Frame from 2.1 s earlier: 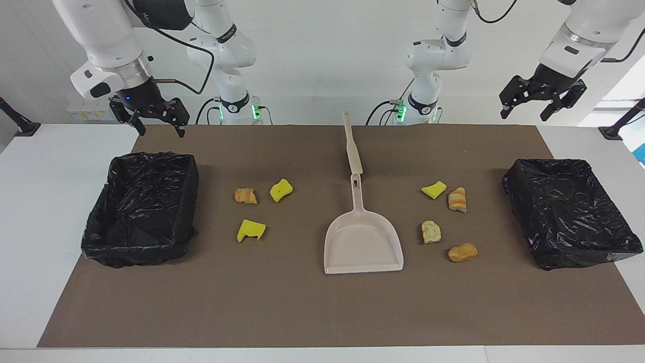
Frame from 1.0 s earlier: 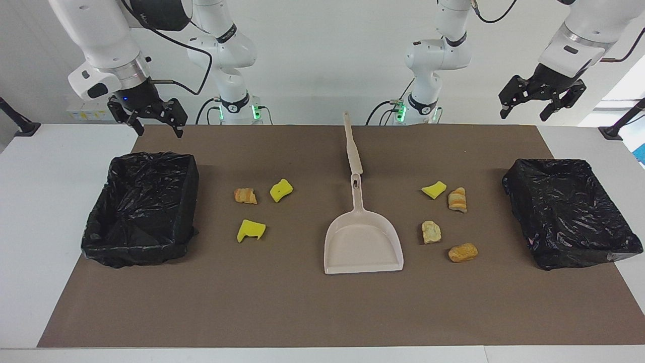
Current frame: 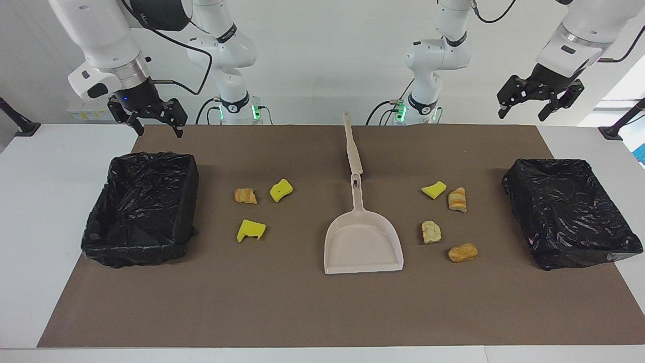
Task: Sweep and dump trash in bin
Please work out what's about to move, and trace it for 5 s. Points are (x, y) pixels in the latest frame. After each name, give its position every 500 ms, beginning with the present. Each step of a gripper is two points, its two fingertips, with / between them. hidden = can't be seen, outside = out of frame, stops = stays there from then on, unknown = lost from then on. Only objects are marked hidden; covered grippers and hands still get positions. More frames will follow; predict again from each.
robot's left gripper: (503, 116)/(540, 118) (503, 116)/(540, 118) (503, 116)/(540, 118) (503, 116)/(540, 118) (503, 116)/(540, 118) (503, 116)/(540, 118) (500, 116)/(537, 118) (430, 129)/(463, 133) (376, 138)/(404, 140) (347, 136)/(372, 137) (336, 131)/(360, 132)
robot's right gripper: (143, 133)/(179, 135) (143, 133)/(179, 135) (143, 133)/(179, 135) (143, 133)/(179, 135) (143, 133)/(179, 135) (143, 133)/(179, 135) (143, 133)/(179, 135) (143, 133)/(179, 135) (143, 133)/(179, 135) (146, 141)/(182, 143) (188, 173)/(223, 171)

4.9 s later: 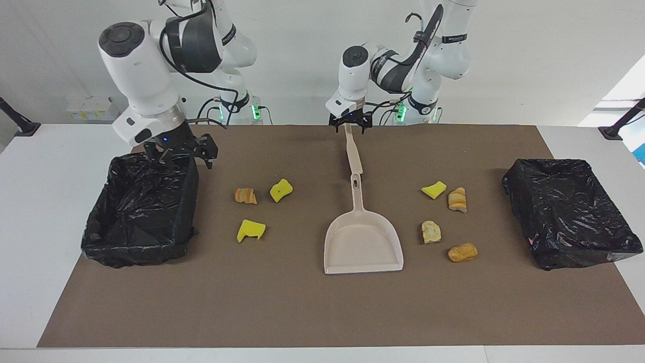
beige dustpan: (363, 235) (363, 235) (363, 235) (363, 235) (363, 235) (363, 235) (363, 235) (362, 236) (352, 227) (334, 212) (333, 209)
beige hand brush: (353, 148) (353, 148) (350, 153) (389, 169) (450, 186) (458, 188) (481, 184) (475, 178) (467, 174) (455, 175) (442, 182)
striped croissant piece: (458, 200) (458, 200) (458, 200) (458, 200) (458, 200) (458, 200) (458, 200) (458, 200) (456, 200) (447, 202) (434, 208)
robot's left gripper: (337, 132)/(361, 133) (341, 133)/(356, 133) (348, 134)/(355, 133) (381, 148)/(388, 147) (434, 164)/(441, 162) (461, 163)/(468, 162) (463, 156)/(470, 155) (463, 153)/(470, 151) (459, 152)/(466, 151) (440, 151)/(447, 150) (429, 160)/(435, 159)
robot's right gripper: (172, 167)/(207, 166) (221, 182)/(254, 178) (246, 192)/(278, 188) (277, 203)/(308, 201) (330, 196)/(359, 194) (342, 194)/(365, 192) (348, 199)/(358, 198) (346, 199)/(355, 197) (313, 190)/(320, 185) (295, 192)/(299, 185) (292, 201)/(294, 193)

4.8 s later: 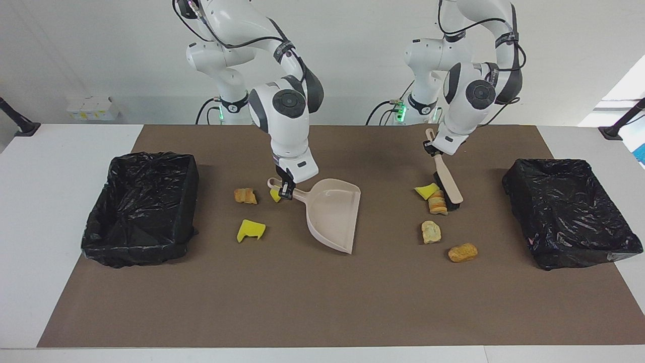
beige dustpan: (328, 212) (340, 205) stops
beige hand brush: (445, 176) (438, 190) (429, 193) (390, 190) (386, 193) (431, 205) (468, 221) (487, 237) (457, 234) (405, 217) (378, 205)
yellow sponge wedge: (427, 191) (420, 198) (410, 201) (363, 199) (336, 198) (336, 198) (336, 198) (336, 198) (336, 198) (333, 195) (329, 195)
striped croissant piece: (437, 204) (429, 213) (418, 217) (385, 219) (371, 220) (379, 220) (383, 220) (383, 220) (382, 220) (365, 210) (347, 200)
pale bread chunk: (431, 232) (430, 233) (426, 239) (426, 238) (426, 237) (426, 237) (426, 237) (426, 237) (412, 228) (388, 208) (368, 194)
golden-brown nugget: (463, 252) (463, 252) (463, 252) (463, 252) (463, 252) (463, 252) (463, 252) (463, 252) (433, 243) (389, 224) (364, 211)
robot's left gripper: (432, 155)/(439, 154) (424, 168)/(431, 167) (410, 173)/(416, 172) (366, 167)/(373, 167) (364, 163)/(371, 163) (408, 175)/(416, 175) (479, 195)/(488, 196) (501, 216)/(509, 217) (460, 209)/(468, 211) (414, 189)/(421, 192) (381, 179)/(388, 181)
robot's right gripper: (289, 199)/(291, 191) (303, 198)/(303, 190) stops

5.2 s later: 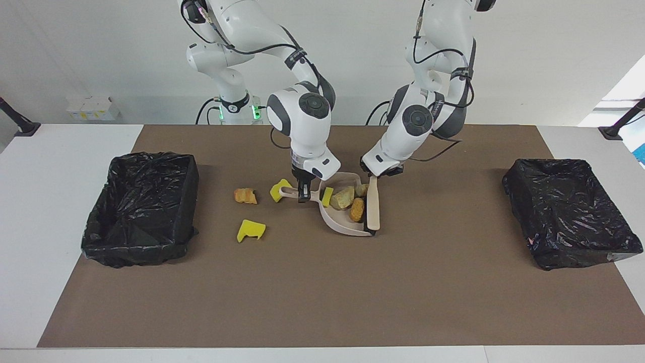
beige dustpan: (339, 203) (339, 203) (339, 203) (339, 203) (339, 203) (339, 203) (339, 203) (339, 203) (329, 204) (318, 204) (299, 200)
beige hand brush: (372, 202) (381, 198) (396, 185) (390, 183) (359, 174) (360, 174) (370, 168) (381, 151) (373, 144) (365, 141) (361, 143)
yellow sponge wedge: (328, 197) (328, 197) (328, 197) (327, 198) (326, 203) (326, 203) (326, 203) (326, 203) (317, 204) (306, 204) (286, 200)
striped croissant piece: (343, 198) (343, 198) (343, 198) (341, 197) (336, 193) (337, 193) (337, 194) (337, 194) (327, 195) (315, 194) (296, 189)
pale bread chunk: (361, 191) (364, 194) (366, 195) (363, 193) (349, 188) (349, 188) (349, 188) (349, 188) (339, 189) (330, 188) (313, 183)
golden-brown nugget: (357, 209) (357, 209) (357, 209) (356, 209) (352, 209) (354, 211) (356, 211) (356, 211) (348, 211) (338, 210) (320, 206)
robot's left gripper: (371, 176)/(378, 177) (374, 172)/(381, 173) (385, 162)/(392, 161) (366, 154)/(373, 154) (345, 152)/(352, 152) (349, 152)/(355, 151) (371, 135)/(378, 134) (372, 123)/(379, 123) (365, 123)/(372, 123) (357, 122)/(364, 122) (353, 125)/(359, 125)
robot's right gripper: (301, 202)/(301, 194) (301, 202)/(301, 194) (301, 202)/(301, 194) (301, 202)/(301, 194) (301, 202)/(301, 195) (301, 202)/(301, 195) (301, 202)/(301, 195) (301, 203)/(300, 195) (295, 205)/(295, 197) (280, 205)/(279, 197) (242, 201)/(242, 193)

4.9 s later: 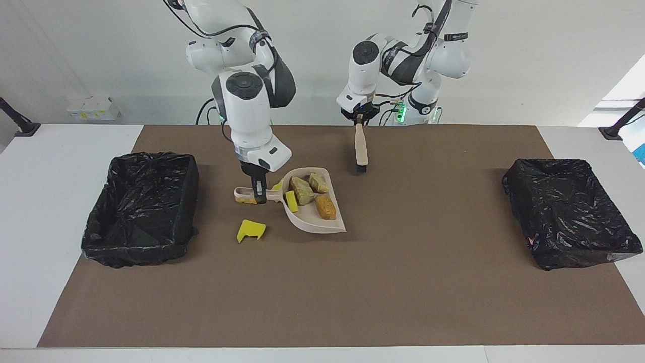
beige dustpan: (304, 201) (267, 199) (173, 190) (129, 187) (100, 188) (93, 175) (149, 178) (200, 206) (232, 224) (284, 236) (346, 242)
yellow sponge wedge: (291, 201) (254, 199) (157, 187) (116, 184) (127, 196) (138, 210) stops
striped croissant piece: (301, 190) (266, 188) (174, 178) (140, 175) (172, 187) (175, 184) hidden hidden (175, 184) stops
pale bread chunk: (317, 184) (285, 180) (197, 173) (158, 172) (152, 190) (155, 187) hidden (155, 187) stops
golden-brown nugget: (326, 207) (289, 205) (193, 195) (152, 193) (161, 210) (166, 213) stops
robot's left gripper: (353, 125)/(360, 125) (353, 127)/(360, 127) (351, 127)/(357, 127) (345, 129)/(360, 128) (343, 134)/(367, 133) (373, 138)/(401, 140) (412, 132)/(444, 135) (461, 118)/(496, 119) (468, 120)/(504, 122) stops
robot's right gripper: (251, 201)/(250, 193) (177, 195)/(179, 186) (98, 183)/(103, 174) (41, 169)/(48, 161) (45, 171)/(49, 162) (40, 152)/(45, 142) (91, 162)/(96, 154) (151, 175)/(159, 167) (208, 180)/(218, 176) (275, 197)/(284, 194) (339, 202)/(348, 201)

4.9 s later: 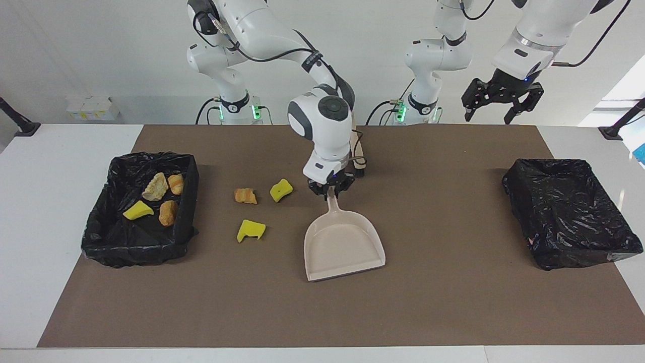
beige dustpan: (343, 241) (369, 247) stops
beige hand brush: (357, 147) hidden hidden hidden (357, 147) (356, 147) (348, 148) (306, 157) (246, 173) (238, 181) (273, 182)
robot's left gripper: (470, 119)/(506, 121) (472, 119)/(509, 121) (472, 119)/(508, 121) (472, 119)/(508, 121) (472, 119)/(508, 121) (472, 119)/(508, 121) (472, 119)/(508, 121) (465, 116)/(501, 118) (418, 158)/(452, 161) (372, 203)/(402, 204) (355, 212)/(384, 213)
robot's right gripper: (332, 200)/(341, 199) (354, 209)/(369, 209) (350, 183)/(377, 181) (348, 140)/(371, 139) (339, 125)/(361, 124) (346, 126)/(355, 126) (335, 123)/(341, 123) (274, 138)/(282, 139) (227, 152)/(235, 154) (240, 152)/(247, 153) (273, 156)/(280, 156)

